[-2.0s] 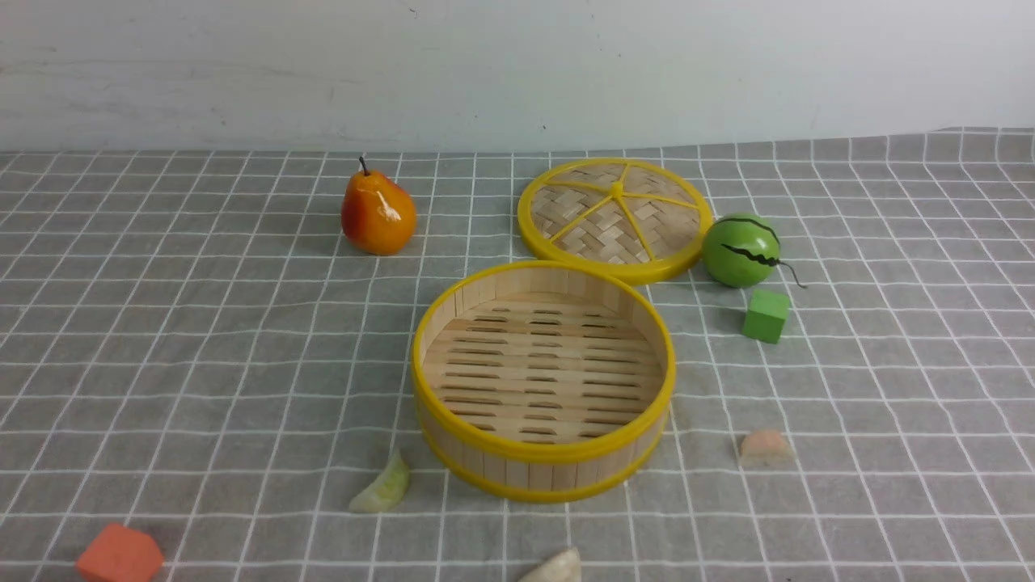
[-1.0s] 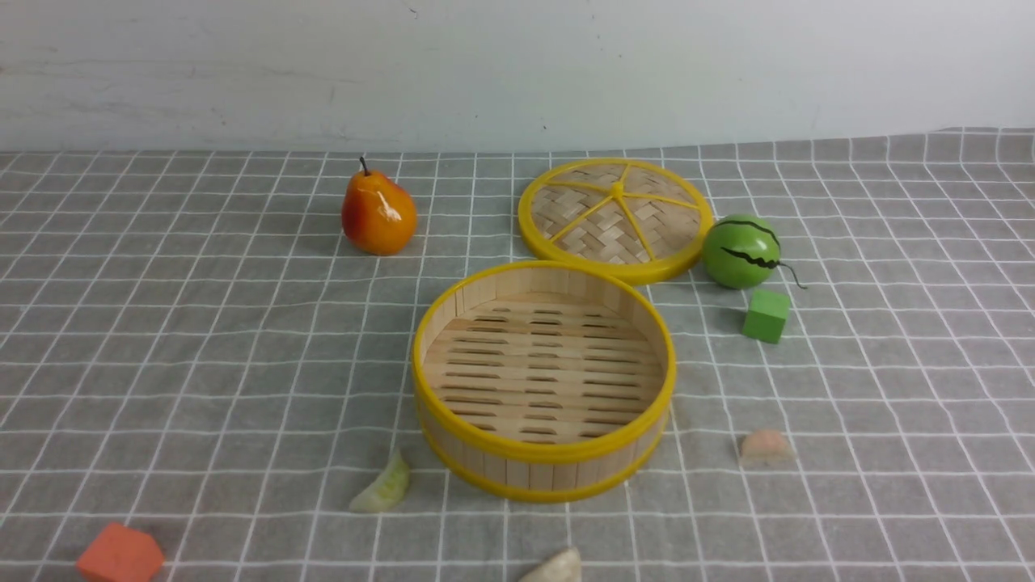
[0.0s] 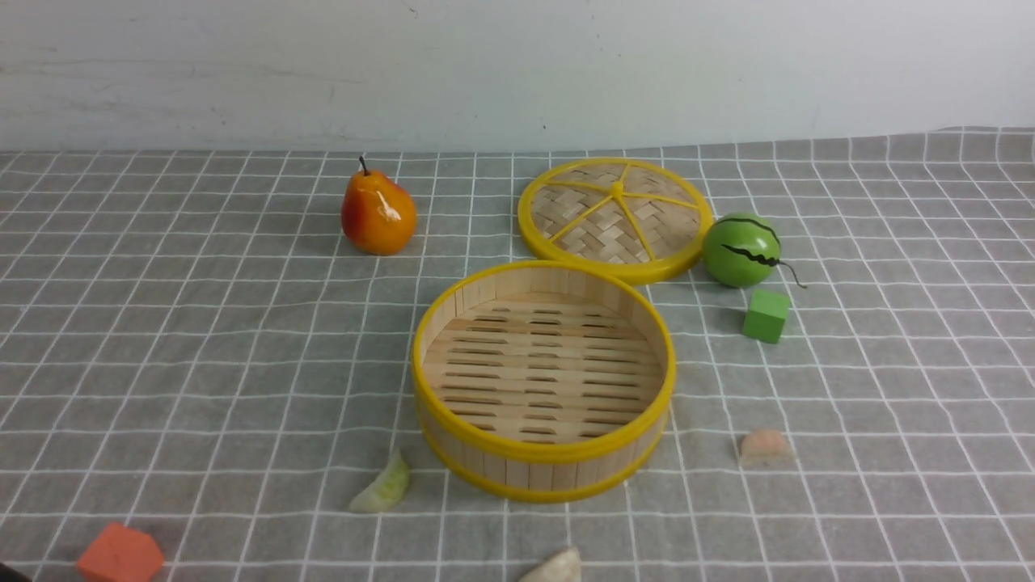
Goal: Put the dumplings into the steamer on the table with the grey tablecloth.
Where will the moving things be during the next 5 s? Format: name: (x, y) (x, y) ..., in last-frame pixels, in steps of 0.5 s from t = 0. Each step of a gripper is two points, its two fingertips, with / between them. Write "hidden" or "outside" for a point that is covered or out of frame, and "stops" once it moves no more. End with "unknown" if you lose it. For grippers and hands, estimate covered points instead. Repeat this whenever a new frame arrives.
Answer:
green dumpling: (383, 487) (383, 487) (383, 487) (383, 487) (383, 487) (377, 489) (429, 446) (497, 392) (564, 338) hidden hidden
robot's left gripper: outside outside/(58, 572) (54, 473)/(54, 473) (212, 470)/(219, 472) (328, 452)/(401, 473) (364, 492)/(413, 509) (418, 385)/(446, 389) (569, 332)/(594, 334) (522, 272)/(591, 283) (369, 80)/(379, 82) (131, 439)/(131, 439)
robot's right gripper: outside outside outside (860, 580)/(861, 580) (805, 572)/(807, 570) (796, 556)/(798, 554) (793, 551)/(796, 548) (790, 549)/(793, 545) (784, 517)/(789, 513) (570, 537)/(583, 526) (513, 558)/(576, 512)

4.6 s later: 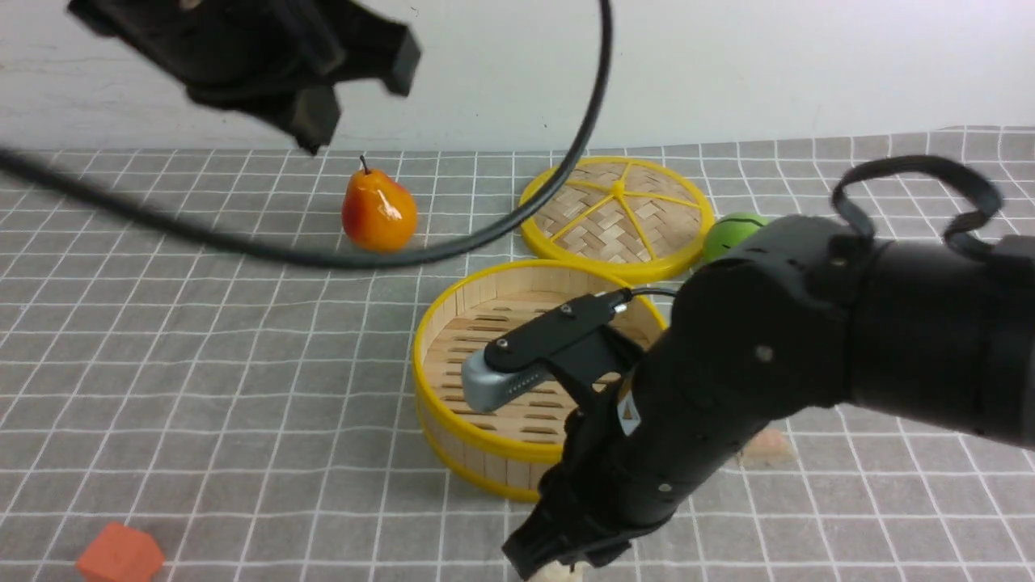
white dumpling: (555, 569) (567, 570) (577, 572) (583, 574) (589, 576) (559, 487) (530, 398) (502, 354) stops
robot's left gripper: (322, 124)/(322, 124) (107, 480)/(107, 480) (90, 500)/(90, 500) (95, 493)/(95, 493) (96, 495)/(96, 495) (97, 498)/(98, 498) (105, 486)/(107, 487) (106, 482)/(110, 483) (109, 475)/(116, 477) (115, 463)/(124, 466) (120, 467)/(130, 470)
robot's right gripper: (556, 546)/(579, 528) (506, 559)/(572, 518) outside/(624, 580) outside/(622, 564) outside/(624, 580) outside (550, 362)/(583, 346) (482, 351)/(511, 339) (494, 247)/(555, 217) (751, 413)/(804, 383) (760, 474)/(788, 428)

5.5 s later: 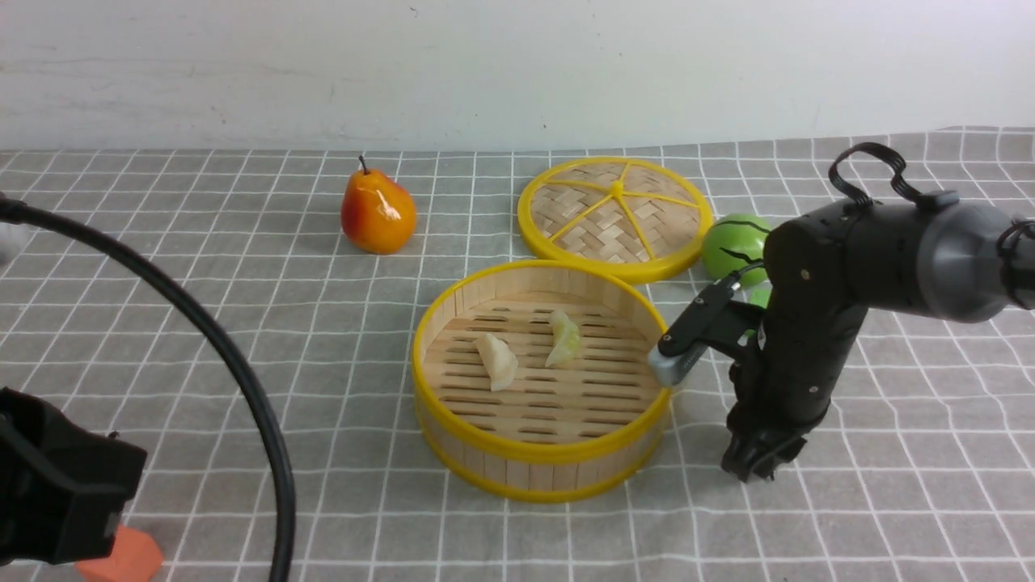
pink dumpling: hidden (642, 369) (612, 379) (562, 396) (551, 399) stops
robot's left gripper: (121, 468)/(132, 471) (115, 477)/(128, 481) (119, 471)/(133, 475) (129, 483)/(143, 487) outside outside stops
robot's right gripper: (751, 470)/(765, 449) (729, 399)/(747, 381) (548, 410)/(569, 397) (547, 376)/(597, 349) (656, 285)/(679, 273) (854, 295)/(854, 295) (876, 291)/(877, 290) (1026, 413)/(1027, 412) outside outside outside

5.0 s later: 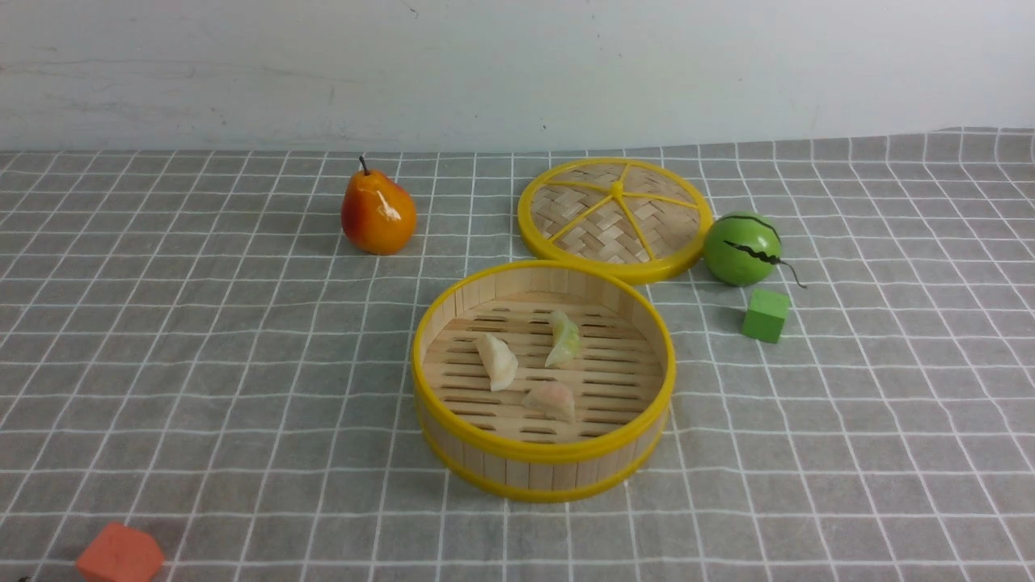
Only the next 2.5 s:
robot's left gripper: outside (54, 518)/(59, 519) outside outside stops

